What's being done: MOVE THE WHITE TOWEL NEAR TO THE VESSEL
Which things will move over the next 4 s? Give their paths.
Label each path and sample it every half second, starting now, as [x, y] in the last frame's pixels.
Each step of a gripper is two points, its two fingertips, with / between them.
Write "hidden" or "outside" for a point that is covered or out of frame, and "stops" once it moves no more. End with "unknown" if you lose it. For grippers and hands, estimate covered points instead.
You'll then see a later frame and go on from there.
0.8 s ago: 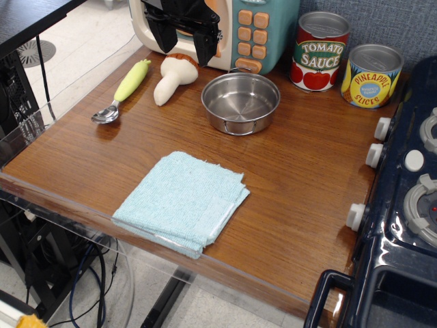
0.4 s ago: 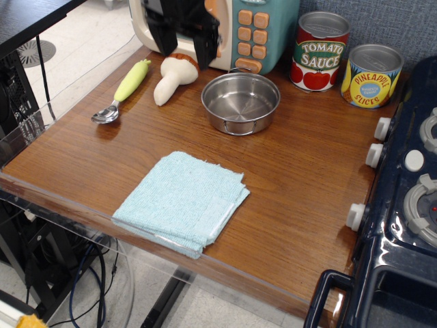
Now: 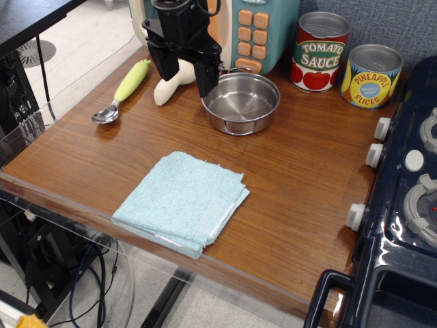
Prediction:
light blue folded towel: [182, 202] [182, 202] [191, 201] [212, 198] [234, 195] [288, 169] [323, 150] [323, 149] [319, 150]
black robot gripper: [168, 80]/[206, 96] [160, 140]/[195, 165] [164, 177]/[195, 206] [183, 177]/[212, 208] [203, 178]/[228, 210] [262, 152]/[288, 181] [303, 132]/[330, 159] [306, 124]/[334, 152] [302, 109]/[332, 136]

